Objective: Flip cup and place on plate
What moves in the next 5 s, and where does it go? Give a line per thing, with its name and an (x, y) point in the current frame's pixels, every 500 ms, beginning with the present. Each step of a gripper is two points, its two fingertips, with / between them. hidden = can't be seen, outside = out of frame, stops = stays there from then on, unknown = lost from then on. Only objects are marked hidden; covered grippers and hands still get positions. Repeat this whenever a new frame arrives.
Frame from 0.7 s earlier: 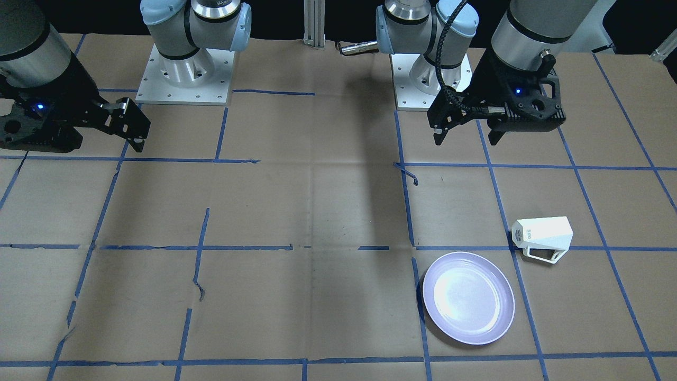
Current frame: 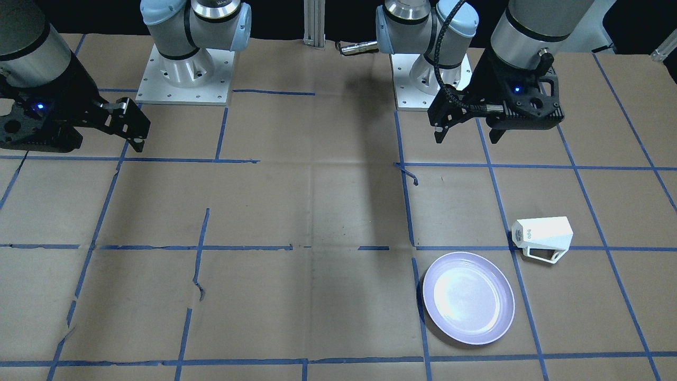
robot's left gripper: (489, 141)/(439, 141) (520, 143)/(471, 143) (600, 148)/(556, 149) (629, 172)/(594, 170) (620, 207)/(595, 200) (597, 223)/(585, 212) (577, 228)/(572, 211) (563, 231)/(562, 214) (558, 229)/(558, 221) (565, 227)/(565, 225) (567, 229)/(566, 228)

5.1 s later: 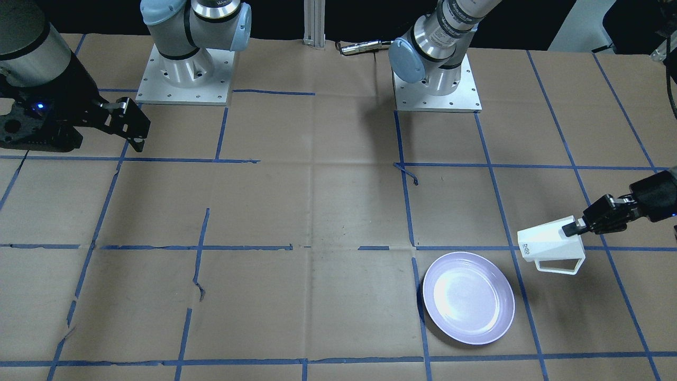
white faceted cup with handle: (551, 244) (528, 264) (505, 283) (481, 302) (476, 296) (471, 288) stops
robot's left gripper: (564, 233)/(563, 233) (533, 265)/(531, 264) (489, 287)/(487, 286) (467, 283)/(466, 283) (465, 280)/(463, 280) (478, 281)/(451, 273) (500, 253)/(453, 241) (500, 183)/(450, 177) (483, 152)/(432, 148) stops

